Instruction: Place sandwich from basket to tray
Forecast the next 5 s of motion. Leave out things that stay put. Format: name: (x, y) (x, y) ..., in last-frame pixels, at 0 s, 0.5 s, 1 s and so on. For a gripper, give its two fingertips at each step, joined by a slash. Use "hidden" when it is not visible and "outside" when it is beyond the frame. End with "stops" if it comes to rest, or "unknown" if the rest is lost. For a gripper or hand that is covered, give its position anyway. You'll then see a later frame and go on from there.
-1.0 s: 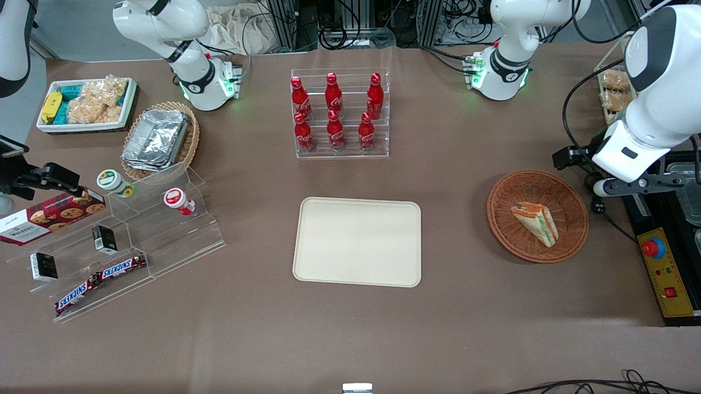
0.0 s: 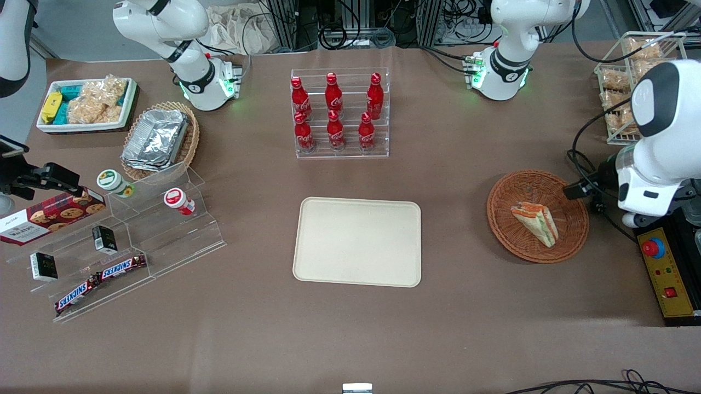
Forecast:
wrapped triangular sandwich: (536, 223) (536, 223) (536, 223) (536, 223) (536, 223) (528, 224) (517, 224) (507, 224) hidden hidden hidden
right gripper: (620, 217)/(620, 206) (591, 219)/(591, 208) (575, 222)/(577, 212) (561, 226)/(566, 216) (547, 230)/(555, 221) (536, 231)/(545, 222) (525, 231)/(536, 222) (515, 231)/(527, 222) (415, 244)/(428, 244) (394, 249)/(407, 249) (391, 250)/(412, 250)

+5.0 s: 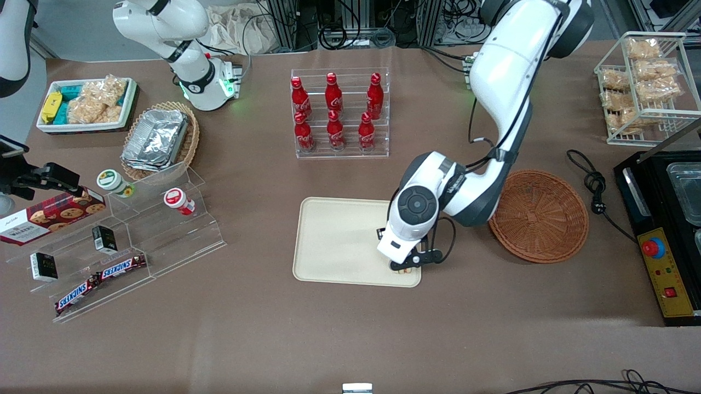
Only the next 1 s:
right gripper: (391, 250)/(412, 250) (459, 239)/(477, 239) (545, 198)/(563, 198)

